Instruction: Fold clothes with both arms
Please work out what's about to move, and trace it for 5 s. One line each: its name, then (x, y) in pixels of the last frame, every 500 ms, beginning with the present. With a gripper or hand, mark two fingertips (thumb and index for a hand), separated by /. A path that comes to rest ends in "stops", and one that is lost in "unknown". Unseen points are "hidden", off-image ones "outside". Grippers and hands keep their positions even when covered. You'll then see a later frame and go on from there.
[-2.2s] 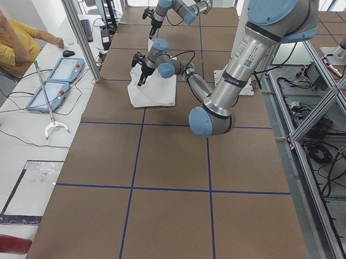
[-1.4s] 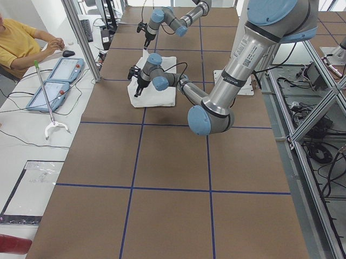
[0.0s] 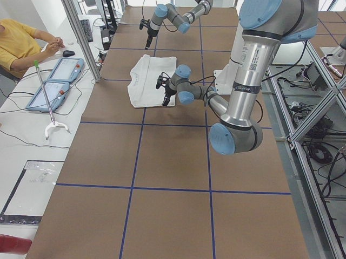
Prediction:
white garment: (153, 81) (153, 81) (153, 81) (153, 81) (150, 86) (146, 91) (139, 98) (137, 100) stops
hand on the right: (58, 43)/(63, 47) (58, 43)/(63, 47) (58, 43)/(63, 47) (58, 43)/(63, 47) (59, 43)/(64, 47) (59, 43)/(65, 46) (60, 40)/(68, 40) (62, 41)/(69, 41) (61, 41)/(66, 43) (57, 40)/(60, 44) (57, 42)/(60, 46)
robot's left gripper: (163, 105)/(166, 94) (169, 106)/(171, 96) (170, 103)/(171, 100) (171, 102)/(171, 100) (165, 104)/(165, 104) (137, 114)/(138, 114) (112, 120)/(113, 120) (107, 116)/(110, 112) (111, 116)/(119, 107) (113, 118)/(120, 109) (113, 119)/(121, 109)
robot's right gripper: (146, 50)/(148, 43) (147, 50)/(148, 43) (147, 50)/(148, 43) (147, 51)/(149, 44) (148, 52)/(149, 45) (148, 53)/(150, 46) (150, 55)/(151, 48) (150, 59)/(152, 52) (141, 70)/(145, 64) (138, 80)/(141, 74) (138, 82)/(140, 77)

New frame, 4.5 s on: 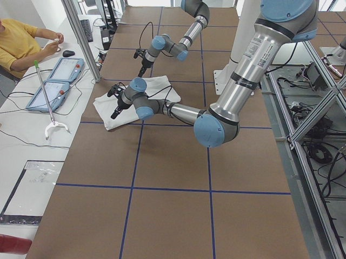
white garment: (137, 101) (137, 101) (137, 101) (138, 100) (142, 94) (147, 89) (152, 84) (157, 81) (161, 80) stops
hand on the left: (56, 43)/(60, 46) (54, 41)/(59, 42) (28, 27)/(29, 26) (4, 15)/(1, 11) (5, 15)/(1, 11) (6, 16)/(2, 12) (14, 22)/(11, 18) (33, 34)/(36, 33) (44, 42)/(50, 42) stops
robot's right gripper: (138, 80)/(141, 74) (138, 82)/(140, 77) (139, 82)/(141, 77) (139, 82)/(141, 78) (140, 80)/(140, 80) (147, 73)/(148, 72) (167, 63)/(167, 63) (175, 62)/(175, 62) (174, 63)/(174, 60) (172, 71)/(172, 63) (177, 74)/(176, 65)

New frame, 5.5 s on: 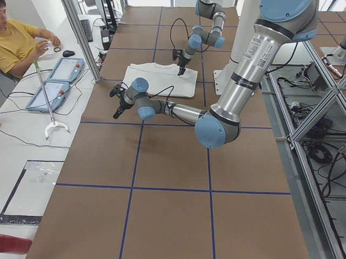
hand on the left: (43, 42)/(49, 43) (44, 43)/(50, 44) (46, 44)/(51, 45) (47, 45)/(53, 46) (49, 44)/(55, 45) (52, 43)/(57, 44) (54, 42)/(59, 44) stops
hand on the right: (52, 42)/(56, 46) (52, 42)/(56, 46) (52, 42)/(57, 46) (52, 41)/(57, 45) (54, 41)/(59, 44) (55, 40)/(61, 43) (56, 39)/(62, 43) (57, 40)/(63, 45) stops
robot's right gripper: (179, 75)/(178, 66) (179, 76)/(179, 67) (180, 75)/(179, 66) (180, 72)/(179, 62) (181, 64)/(180, 54) (179, 68)/(178, 59) (178, 75)/(176, 70) (179, 75)/(177, 71) (177, 73)/(177, 72) (179, 65)/(179, 65) (180, 64)/(179, 62)

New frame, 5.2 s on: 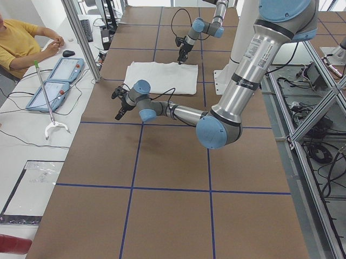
robot's left gripper: (117, 118)/(124, 109) (124, 108)/(130, 98) (159, 96)/(163, 84) (184, 95)/(185, 83) (186, 95)/(188, 84) (190, 95)/(191, 85) (192, 95)/(192, 87) (192, 95)/(193, 88) (192, 92)/(192, 89) stops
robot's right gripper: (179, 65)/(178, 61) (177, 62)/(175, 56) (182, 54)/(182, 49) (189, 53)/(188, 49) (189, 53)/(189, 50) (189, 54)/(189, 50) (189, 54)/(189, 51) (189, 54)/(189, 51) (189, 55)/(189, 52) (190, 62)/(193, 60) (193, 70)/(198, 67)

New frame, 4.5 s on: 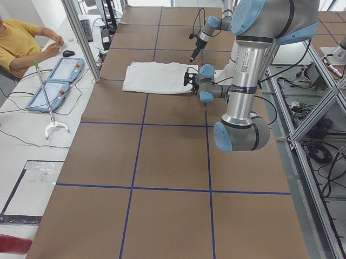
robot's right gripper: (190, 62)/(193, 59) (193, 70)/(198, 67) (193, 70)/(197, 68) (192, 70)/(196, 68) (192, 71)/(196, 68) (191, 72)/(195, 69) (190, 72)/(194, 70) (191, 71)/(192, 70) (191, 69)/(196, 66) (191, 72)/(197, 67) (191, 73)/(197, 69)

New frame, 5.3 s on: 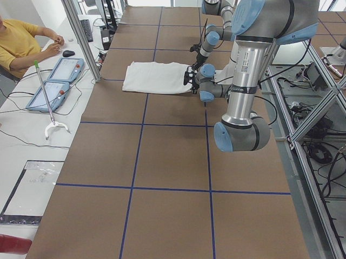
white garment: (161, 78) (161, 77) (165, 77) (173, 77) (174, 78) (172, 79) (169, 80) (168, 80) stops
robot's left gripper: (192, 89)/(192, 89) (192, 88)/(192, 88) (195, 76)/(195, 75) (204, 60)/(204, 60) (193, 67)/(193, 67) (174, 72)/(174, 71) (159, 79)/(159, 79) (154, 89)/(154, 88) (153, 92)/(154, 91) (153, 90)/(156, 81) (153, 90)/(158, 80)
robot's right gripper: (192, 73)/(195, 71) (192, 72)/(193, 72) (192, 63)/(193, 63) (200, 48)/(201, 48) (193, 49)/(193, 49) (177, 53)/(178, 53) (167, 59)/(168, 59) (162, 66)/(162, 66) (159, 67)/(161, 66) (158, 70)/(163, 65) (157, 75)/(163, 69)

